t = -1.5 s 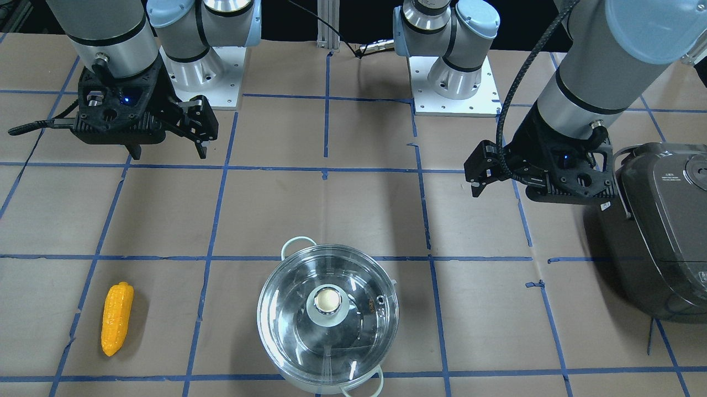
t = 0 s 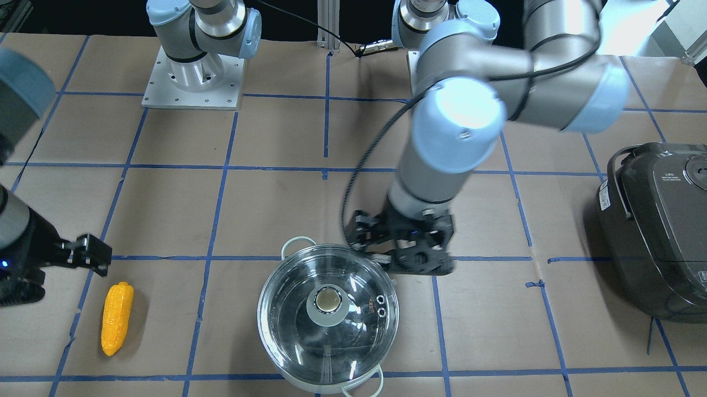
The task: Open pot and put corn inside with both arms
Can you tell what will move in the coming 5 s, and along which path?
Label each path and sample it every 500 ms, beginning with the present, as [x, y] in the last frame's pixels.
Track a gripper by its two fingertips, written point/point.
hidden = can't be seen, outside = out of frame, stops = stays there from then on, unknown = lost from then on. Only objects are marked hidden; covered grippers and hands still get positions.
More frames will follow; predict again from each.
yellow corn cob: [117, 319] [116, 320] [115, 320] [107, 313] [113, 298] [204, 308] [283, 317] [310, 318] [325, 319] stops
glass pot lid: [328, 313] [328, 313] [328, 313] [328, 313] [346, 314] [427, 318] [494, 322] [501, 325] [504, 328] stops
robot's left gripper: [416, 252]/[364, 250] [353, 287]/[300, 287] [347, 300]/[294, 300] [345, 303]/[303, 303] [341, 301]/[312, 301] [407, 294]/[376, 296] [520, 313]/[491, 314] [522, 319]/[496, 320] [525, 324]/[501, 325] [520, 323]/[495, 325] [541, 313]/[497, 316]
robot's right gripper: [107, 271]/[49, 279] [130, 315]/[83, 323] [140, 314]/[104, 320] [118, 318]/[96, 321] [120, 291]/[95, 292] [202, 293]/[176, 294] [301, 310]/[278, 311] [337, 312]/[316, 314] [336, 312]/[317, 314] [343, 310]/[308, 314] [313, 270]/[259, 274]

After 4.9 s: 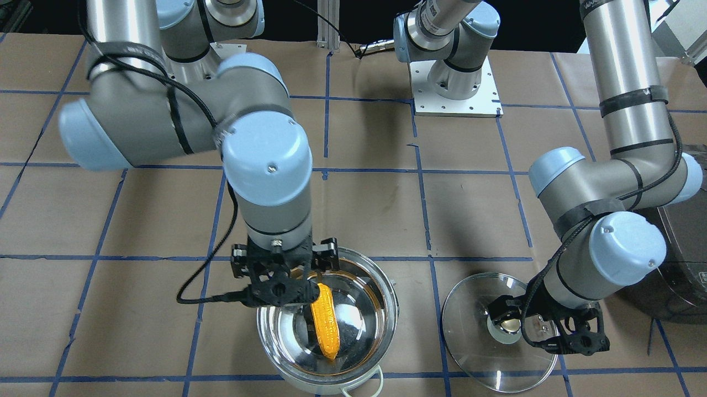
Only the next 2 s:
robot's left gripper: [539, 315]/[495, 319] [546, 260]/[495, 261] [516, 221]/[460, 216] [507, 213]/[452, 207] [510, 214]/[454, 208]
robot's right gripper: [320, 277]/[267, 281] [226, 194]/[167, 194] [203, 136]/[147, 134] stops

